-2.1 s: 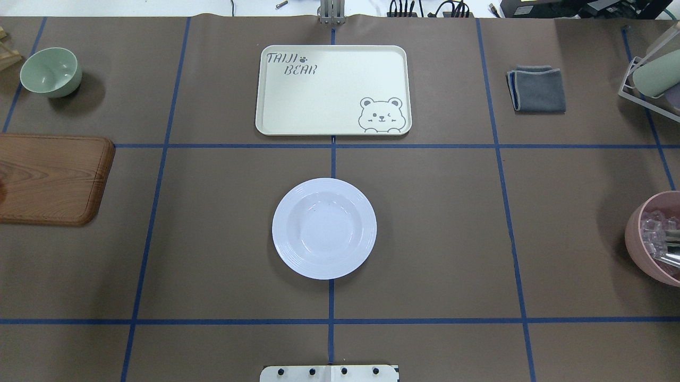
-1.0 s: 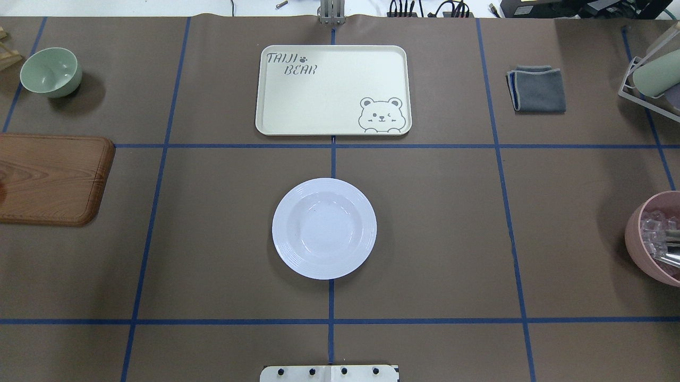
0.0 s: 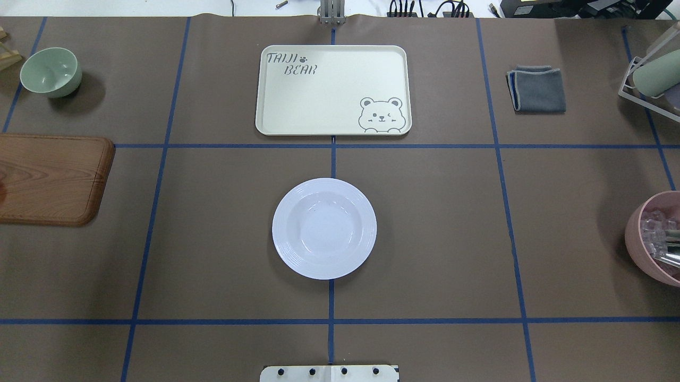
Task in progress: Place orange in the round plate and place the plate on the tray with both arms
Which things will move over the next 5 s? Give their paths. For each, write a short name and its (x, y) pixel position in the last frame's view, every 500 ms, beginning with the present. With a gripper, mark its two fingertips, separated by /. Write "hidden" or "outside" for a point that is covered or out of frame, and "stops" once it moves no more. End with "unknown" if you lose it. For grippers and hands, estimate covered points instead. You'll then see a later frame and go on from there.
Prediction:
orange: hidden hidden hidden hidden hidden hidden hidden (76, 156) (238, 160) (297, 190) (313, 214)
robot's left gripper: outside outside outside outside outside outside outside/(1, 166) (69, 120)/(105, 114) (226, 166)/(260, 153) (291, 202)/(320, 189) (300, 220)/(329, 207)

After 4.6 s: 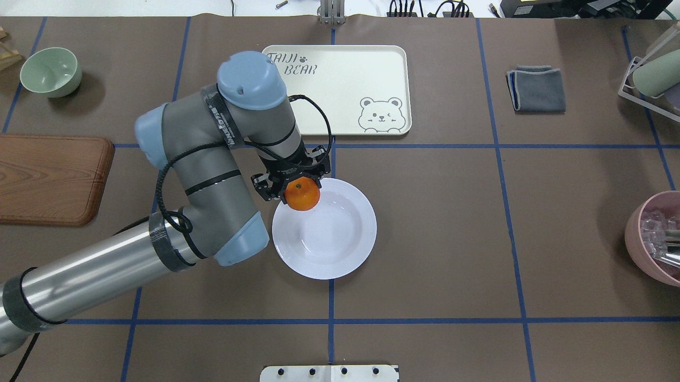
orange: (302, 193) (315, 217) (319, 223) stops
robot's left gripper: (293, 205)/(323, 192) (301, 221)/(329, 209) (300, 219)/(335, 205) (264, 176)/(303, 160) (189, 127)/(229, 113) (140, 95)/(181, 82) (102, 83)/(146, 77) (88, 76)/(132, 71) stops
robot's right gripper: outside outside outside (671, 116)/outside (526, 112)/(561, 121) (433, 139)/(462, 156) (386, 168)/(411, 187) (361, 187)/(385, 207) (359, 196)/(383, 215) (350, 199)/(373, 217) (343, 205)/(367, 223)

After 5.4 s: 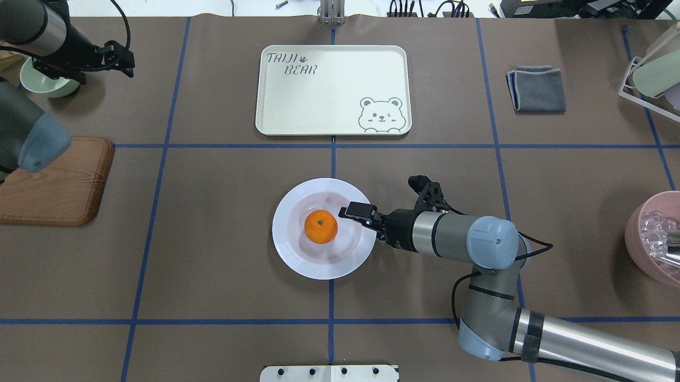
orange: (321, 226) (315, 225) (309, 223) (294, 206) (285, 182) (292, 123) (307, 89) (317, 76) (320, 82) stops
white round plate: (324, 228) (318, 227) (313, 225) (301, 214) (292, 194) (297, 134) (312, 98) (321, 84) (324, 90) stops
robot's left gripper: (85, 78)/(129, 72) (85, 78)/(129, 72) (84, 79)/(128, 74) (84, 79)/(128, 74) (83, 80)/(127, 74) (83, 80)/(127, 74) (83, 80)/(127, 74) (83, 80)/(127, 74) (83, 80)/(127, 74) (81, 81)/(125, 75) (25, 95)/(69, 92)
robot's right gripper: (338, 212)/(362, 230) (332, 215)/(356, 234) (333, 218)/(347, 230) (333, 217)/(336, 219) (323, 188)/(326, 190) (329, 120)/(331, 122) (342, 87)/(344, 90) (344, 92)/(346, 95) (351, 91)/(365, 104) (428, 80)/(463, 95) (590, 111)/(633, 108)

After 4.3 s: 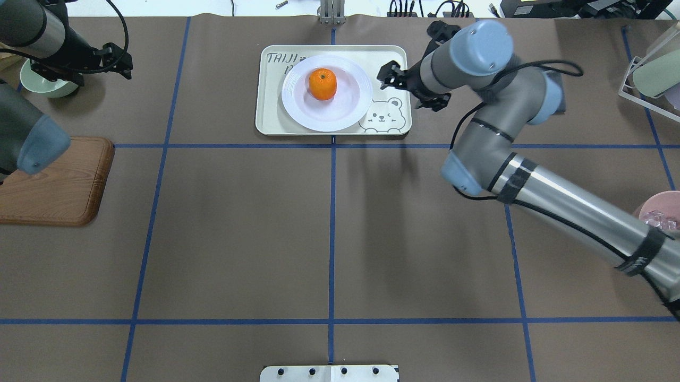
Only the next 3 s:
robot's left gripper: (82, 80)/(126, 74) (61, 86)/(105, 80) outside outside outside stops
robot's right gripper: (382, 87)/(411, 104) (514, 91)/(554, 95) outside outside outside stops

